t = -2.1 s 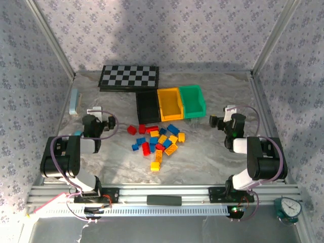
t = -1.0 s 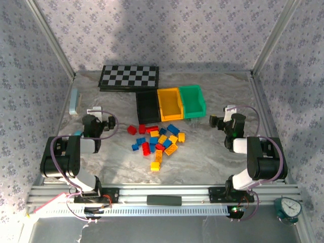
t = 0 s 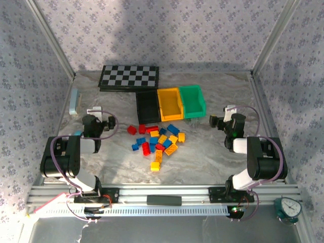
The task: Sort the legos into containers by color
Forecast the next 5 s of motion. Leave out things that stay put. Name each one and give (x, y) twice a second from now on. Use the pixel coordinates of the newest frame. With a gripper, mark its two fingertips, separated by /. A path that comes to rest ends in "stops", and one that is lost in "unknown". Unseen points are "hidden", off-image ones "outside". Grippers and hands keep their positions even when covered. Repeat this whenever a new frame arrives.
black bin: (148, 107) (148, 107) (148, 107) (148, 107) (135, 105) stops
yellow bin: (170, 104) (170, 104) (170, 104) (170, 104) (157, 103) stops
green bin: (193, 102) (193, 102) (193, 102) (193, 102) (180, 101) stops
long blue lego brick: (173, 130) (173, 130) (173, 130) (173, 130) (173, 130) (173, 130) (173, 130) (174, 129) (175, 128) hidden (180, 101)
square yellow lego brick: (154, 134) (154, 134) (154, 134) (154, 134) (154, 134) (154, 134) (154, 134) (151, 134) (147, 135) stops
small blue lego brick: (163, 132) (163, 132) (163, 132) (163, 132) (163, 132) (163, 132) (162, 132) (159, 133) (155, 134) stops
robot's left gripper: (94, 117)/(111, 116) (94, 115)/(111, 115) (89, 115)/(107, 111) (97, 118)/(113, 114) (97, 118)/(113, 113) (105, 119)/(120, 114) (106, 124)/(122, 119) stops
robot's right gripper: (213, 115)/(230, 115) (212, 111)/(230, 110) (217, 110)/(231, 117) (199, 101)/(207, 110) (184, 103)/(196, 108) (176, 127)/(190, 126) (169, 129)/(179, 126) (169, 131)/(179, 128) (173, 126)/(178, 125) (180, 94)/(186, 94) (177, 101)/(183, 101)

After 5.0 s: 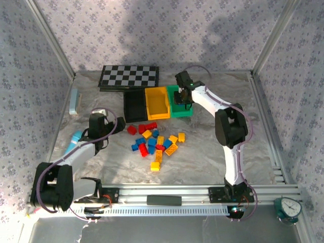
green bin: (180, 101) (180, 103) (180, 105) stops
long blue lego brick: (180, 101) hidden hidden hidden (179, 112) (179, 112) (179, 112) hidden hidden hidden (179, 112)
square yellow lego brick: (181, 137) (181, 137) (181, 137) (181, 137) hidden hidden (179, 137) hidden hidden hidden (130, 113)
robot's right gripper: (177, 101)/(183, 101) (177, 113)/(182, 112) (176, 109)/(184, 108) (173, 122)/(185, 118) (179, 140)/(190, 139) (178, 137)/(187, 137) (177, 135)/(184, 135) (180, 140)/(188, 140) (175, 130)/(180, 130) (137, 108)/(143, 107) (140, 121)/(148, 118)

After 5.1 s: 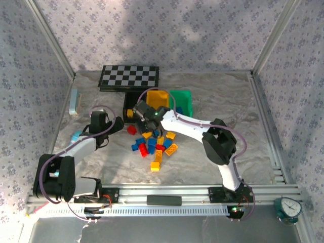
long red lego brick: (143, 150) (143, 150) (142, 151) (142, 152) hidden hidden hidden hidden hidden (160, 109) (160, 109)
robot's right gripper: (141, 128)/(149, 125) (140, 149)/(149, 144) (139, 153)/(148, 147) (142, 154)/(147, 149) (142, 141)/(148, 137) (152, 108)/(159, 106) (149, 118)/(159, 115) (164, 128)/(174, 126) (168, 136)/(178, 135) (164, 135)/(174, 135) (164, 134)/(171, 134)

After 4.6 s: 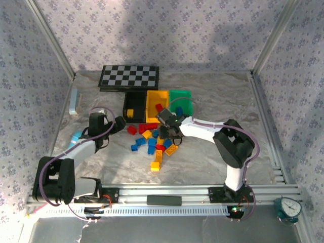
robot's left gripper: (108, 128)/(122, 121) (108, 128)/(122, 121) (108, 130)/(122, 123) (108, 129)/(122, 122) (108, 129)/(121, 121) (108, 127)/(121, 119) (119, 125)/(133, 120) (122, 136)/(134, 132) (125, 132)/(137, 128) (129, 129)/(138, 126) (124, 136)/(134, 133)
robot's right gripper: (164, 135)/(173, 134) (164, 134)/(171, 133) (143, 117)/(150, 116) (130, 107)/(139, 105) (136, 119)/(147, 115) (152, 124)/(163, 121) (175, 123)/(187, 122) (184, 128)/(195, 126) (188, 126)/(200, 124) (187, 129)/(198, 126) (187, 129)/(198, 126)

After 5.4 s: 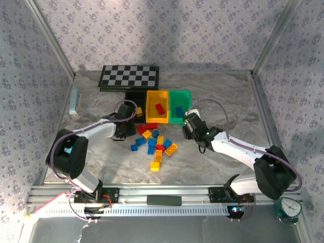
robot's left gripper: (127, 133)/(132, 131) (135, 121)/(141, 119) (151, 109)/(159, 108) (146, 113)/(155, 112) (132, 125)/(142, 125) (120, 131)/(131, 130) (116, 130)/(126, 128) stops
robot's right gripper: (187, 129)/(198, 126) (186, 129)/(197, 126) (183, 131)/(194, 127) (173, 134)/(184, 131) (163, 139)/(172, 135) (161, 144)/(169, 138) (163, 145)/(171, 140) (164, 145)/(170, 141) (169, 133)/(176, 130) (178, 114)/(185, 113) (176, 105)/(186, 105)

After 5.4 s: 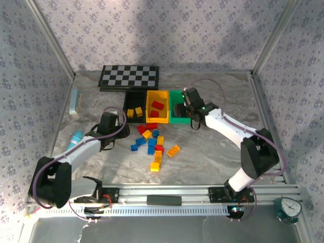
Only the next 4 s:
robot's left gripper: (116, 131)/(126, 129) (118, 131)/(128, 129) (120, 134)/(130, 132) (125, 142)/(135, 141) (128, 147)/(138, 146) (132, 147)/(138, 147) (132, 139)/(137, 139) (138, 124)/(143, 124) (159, 110)/(163, 110)
robot's right gripper: (178, 110)/(188, 109) (187, 124)/(198, 123) (194, 126)/(204, 125) (197, 125)/(207, 125) stops

